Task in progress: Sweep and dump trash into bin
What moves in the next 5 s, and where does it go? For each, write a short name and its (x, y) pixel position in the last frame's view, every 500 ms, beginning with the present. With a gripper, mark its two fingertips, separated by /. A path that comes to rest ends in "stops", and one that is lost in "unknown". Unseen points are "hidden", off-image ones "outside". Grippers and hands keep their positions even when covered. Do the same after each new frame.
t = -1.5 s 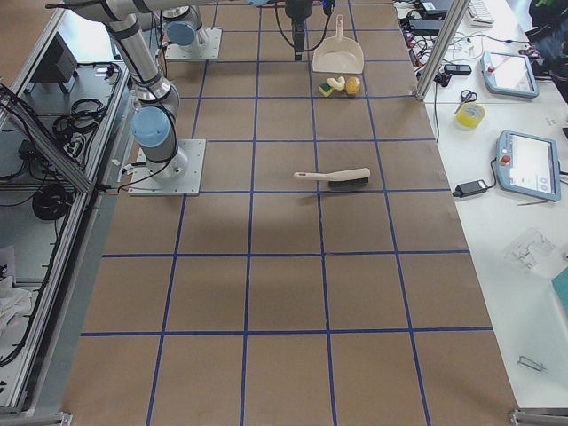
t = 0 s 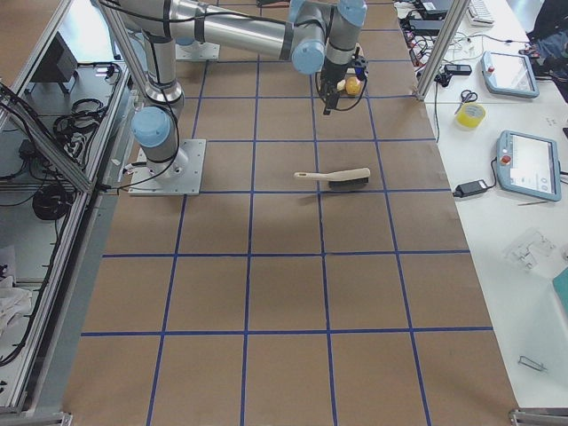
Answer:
beige hand brush with black bristles: (338, 178) (338, 178) (338, 178) (338, 178) (338, 178) (338, 177) (337, 173) (338, 164) (341, 144) (344, 124) (344, 109)
robot's left gripper: outside/(295, 4) outside/(310, 4) (335, 4)/(318, 9) (346, 15)/(328, 16) (347, 25)/(330, 26) (344, 29)/(327, 29) (343, 32)/(328, 32) (338, 33)/(332, 33) stops
robot's right gripper: (321, 96)/(325, 114) (318, 148)/(326, 166) (309, 163)/(318, 181) (304, 168)/(312, 185) (303, 173)/(308, 184) (302, 175)/(305, 184) (302, 177)/(304, 182) (303, 172)/(305, 178) (310, 150)/(311, 155) (315, 119)/(316, 124) (310, 101)/(310, 105)

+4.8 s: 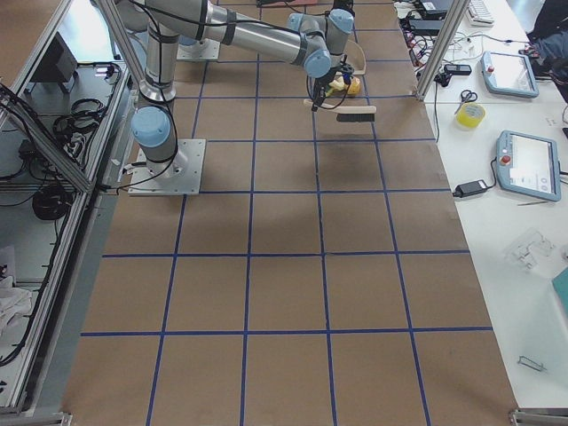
beige hand brush with black bristles: (346, 111) (339, 105) (332, 99) (326, 94) (324, 92) (326, 84) (328, 76) (328, 67) (328, 57) (328, 48) (334, 59)
green and yellow sponge: (326, 89) (326, 89) (326, 89) (326, 88) (326, 86) (325, 83) (323, 79) (324, 74) (326, 69) (327, 64) (328, 64)
robot's right gripper: (313, 107)/(313, 111) (302, 93)/(302, 97) (297, 87)/(296, 91) (294, 83)/(293, 87) (293, 82)/(292, 85) (294, 79)/(293, 82) (297, 67)/(296, 70) (294, 57)/(293, 61) (293, 46)/(292, 51) (296, 39)/(295, 43) (302, 43)/(301, 47)

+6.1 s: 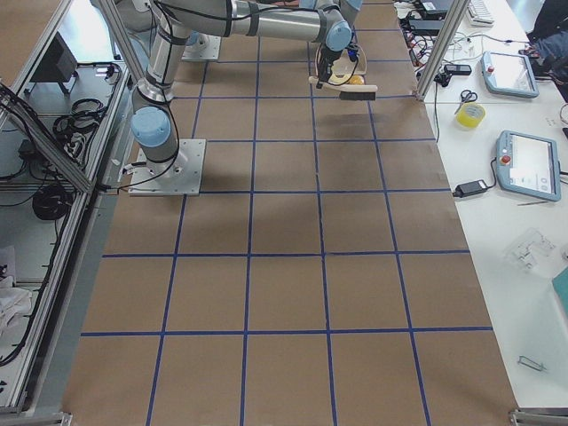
beige hand brush with black bristles: (349, 90) (344, 88) (339, 87) (337, 84) (338, 79) (340, 75) (341, 70) (339, 63) (335, 56) (339, 66) (351, 93)
pale yellow curved peel: (339, 80) (339, 79) (339, 78) (339, 76) (339, 72) (338, 68) (338, 62) (338, 58) (338, 58) (338, 58) hidden
orange bread-like lump: (357, 84) (357, 82) (357, 80) (357, 77) (359, 73) (360, 69) (358, 64) (356, 59) (355, 57) (355, 57) hidden
robot's right gripper: (318, 85)/(318, 89) (313, 88)/(314, 91) (309, 83)/(309, 86) (305, 77)/(305, 80) (305, 72)/(304, 75) (307, 69)/(307, 73) (309, 66)/(308, 70) (308, 59)/(308, 63) (303, 49)/(302, 53) (307, 51)/(307, 55) (320, 77)/(320, 81)

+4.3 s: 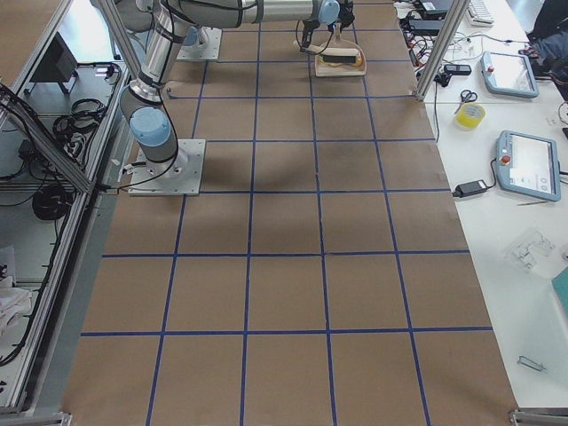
beige hand brush with black bristles: (334, 54) (346, 81) (357, 108) (353, 138) (349, 168) (346, 180) (343, 177) stops
beige dustpan: (341, 56) (343, 50) (345, 44) (336, 26) (328, 8) hidden hidden hidden hidden hidden hidden
pale yellow curved peel: (338, 58) hidden hidden hidden (320, 1) hidden hidden hidden hidden hidden hidden
orange bread-like lump: (355, 57) hidden hidden hidden (339, 1) hidden hidden hidden hidden hidden hidden
robot's left gripper: (339, 35)/(333, 35) (339, 35)/(333, 35) (340, 30)/(333, 30) (337, 16)/(331, 16) outside outside outside outside outside outside outside
robot's right gripper: (303, 48)/(302, 52) (315, 62)/(315, 66) (322, 105)/(322, 111) (316, 163)/(316, 170) (311, 175)/(311, 181) (308, 173)/(307, 180) stops

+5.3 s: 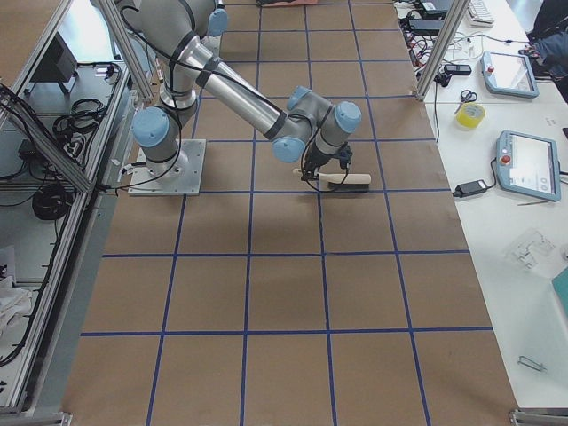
robot's right gripper: (303, 174)/(303, 180) (303, 172)/(303, 182) (303, 169)/(303, 184) (308, 166)/(308, 183) (316, 136)/(317, 156) (309, 93)/(309, 114) (304, 61)/(304, 80) (306, 46)/(307, 64) (316, 40)/(318, 59) stops

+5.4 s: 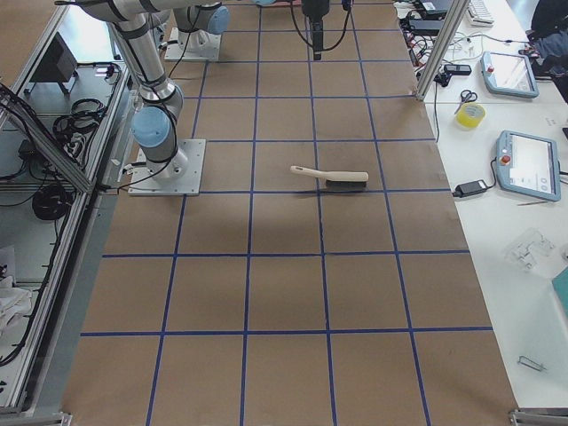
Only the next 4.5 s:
beige dustpan: hidden hidden hidden hidden (293, 2) (308, 7) (319, 17) (327, 28) (331, 37) (334, 40)
robot's left gripper: outside outside outside outside outside outside (316, 4)/(310, 5) (328, 12)/(322, 13) (333, 21)/(327, 21) (336, 24)/(329, 24)

